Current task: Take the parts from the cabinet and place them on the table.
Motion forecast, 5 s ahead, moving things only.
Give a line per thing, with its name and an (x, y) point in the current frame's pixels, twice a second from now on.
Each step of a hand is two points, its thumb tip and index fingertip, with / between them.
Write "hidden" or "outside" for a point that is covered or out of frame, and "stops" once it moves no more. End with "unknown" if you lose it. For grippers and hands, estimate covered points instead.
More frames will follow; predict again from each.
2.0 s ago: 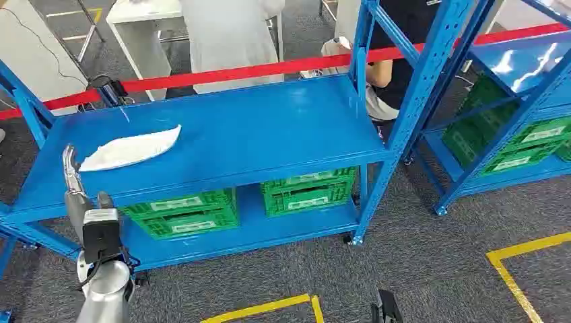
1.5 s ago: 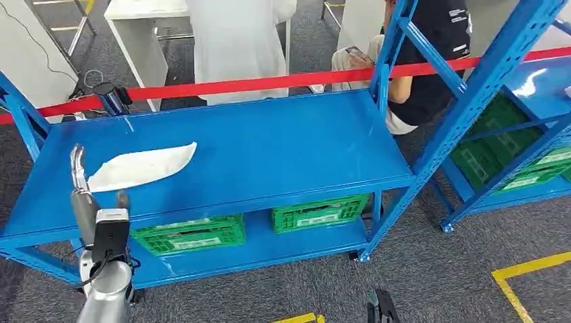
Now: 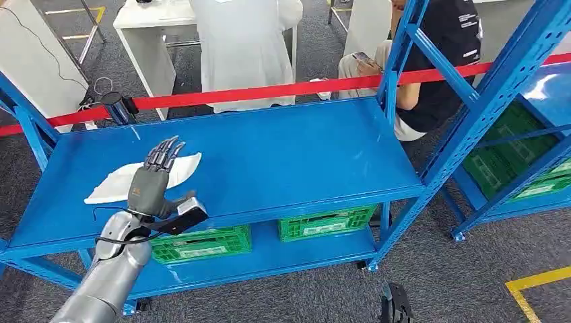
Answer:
white curved mirror cover: (144, 178) (144, 178) (144, 178) (144, 178) (143, 172) (139, 171) (132, 156) (125, 138) (98, 132) (88, 137) (96, 142)
left robot hand: (194, 192)/(185, 143) (180, 187)/(174, 151) (167, 187)/(158, 154) (153, 189)/(138, 154) (145, 189)/(144, 175) (142, 186)/(144, 174) (133, 177)/(128, 167) (121, 166)/(107, 159) (96, 178)/(69, 170) (88, 190)/(57, 180) (91, 194)/(62, 185)

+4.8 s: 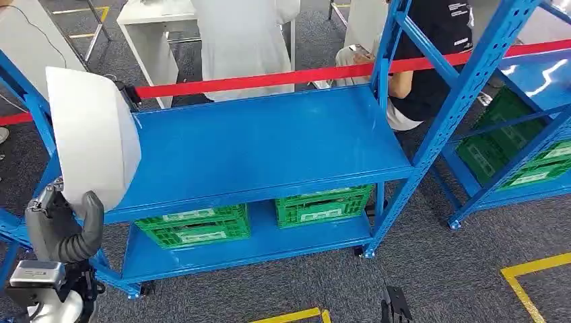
white curved mirror cover: (93, 141) (100, 145) (102, 145) (103, 145) (98, 146) (92, 148) (86, 152) (95, 163) (122, 164) (134, 155) (136, 153)
left robot hand: (89, 193)/(59, 184) (94, 196)/(68, 186) (95, 196)/(69, 185) (95, 196)/(70, 184) (92, 199)/(65, 187) (88, 202)/(59, 191) (83, 207)/(53, 197) (88, 215)/(62, 205) (107, 213)/(85, 201) (117, 201)/(97, 190) (120, 197)/(100, 186)

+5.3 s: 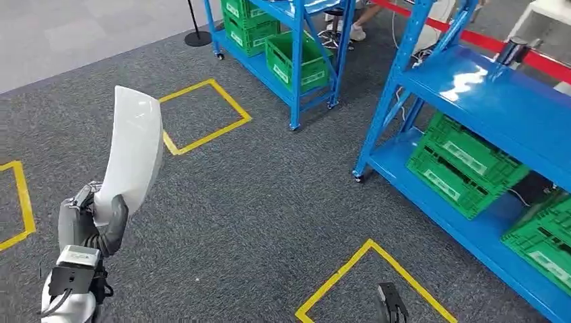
white curved mirror cover: (133, 152) (127, 155) (120, 158) (114, 161) (110, 159) (106, 158) (102, 158) (98, 159) (94, 159) (89, 160) (83, 163)
left robot hand: (119, 196)/(98, 185) (114, 199)/(93, 189) (109, 202)/(88, 192) (104, 205)/(83, 196) (101, 203)/(79, 195) (97, 202)/(75, 193) (93, 203)/(70, 194) (90, 204)/(65, 196) (86, 205)/(61, 197) (82, 206)/(57, 199) (77, 211)/(51, 204)

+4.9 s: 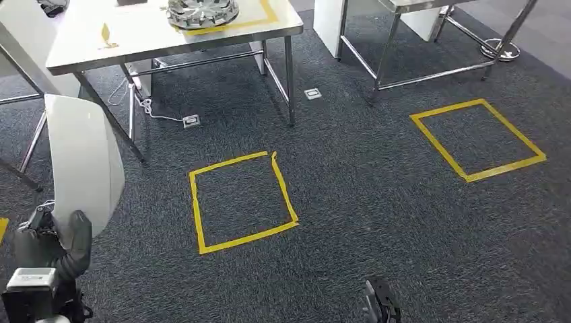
white curved mirror cover: (84, 164) (79, 160) (79, 160) (80, 160) (79, 161) (81, 161) (79, 161) (75, 159) (77, 165) (75, 166) (72, 168)
left robot hand: (78, 211)/(52, 204) (75, 209)/(49, 202) (76, 208)/(50, 201) (77, 207)/(51, 201) (76, 209)/(49, 202) (77, 209)/(50, 202) (75, 209)/(47, 203) (70, 207)/(44, 201) (72, 212)/(46, 206) (70, 214)/(43, 208) (68, 216)/(41, 210)

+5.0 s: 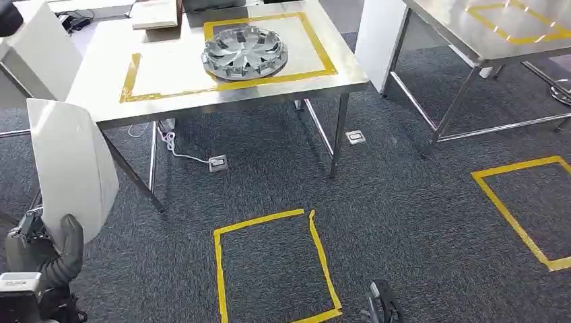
white curved mirror cover: (72, 168) (73, 170) (79, 173) (78, 173) (73, 172) (65, 173) (67, 174) (72, 174) (103, 174) (134, 193) (132, 202)
left robot hand: (68, 216)/(41, 210) (69, 216)/(42, 210) (72, 219)/(46, 213) (71, 219)/(45, 213) (68, 218)/(41, 213) (61, 219)/(35, 214) (64, 219)/(37, 213) (68, 216)/(46, 210) (96, 205)/(86, 196) (130, 214)/(127, 196) (153, 226)/(134, 185)

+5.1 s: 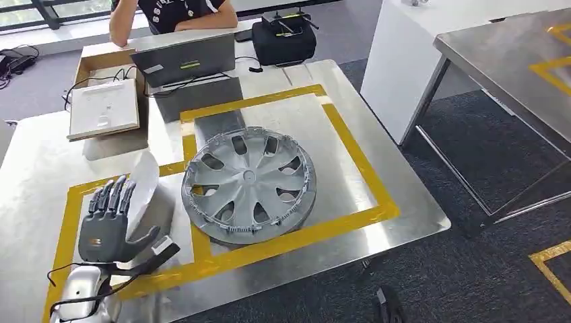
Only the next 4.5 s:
white curved mirror cover: (130, 203) (130, 211) (129, 205) (128, 196) (131, 177) (126, 160) (142, 134) (136, 120) (144, 105) (157, 87)
left robot hand: (157, 228)/(134, 182) (161, 228)/(133, 181) (162, 232)/(131, 185) (161, 237)/(129, 190) (163, 238)/(131, 192) (162, 233)/(130, 187) (156, 229)/(122, 184) stops

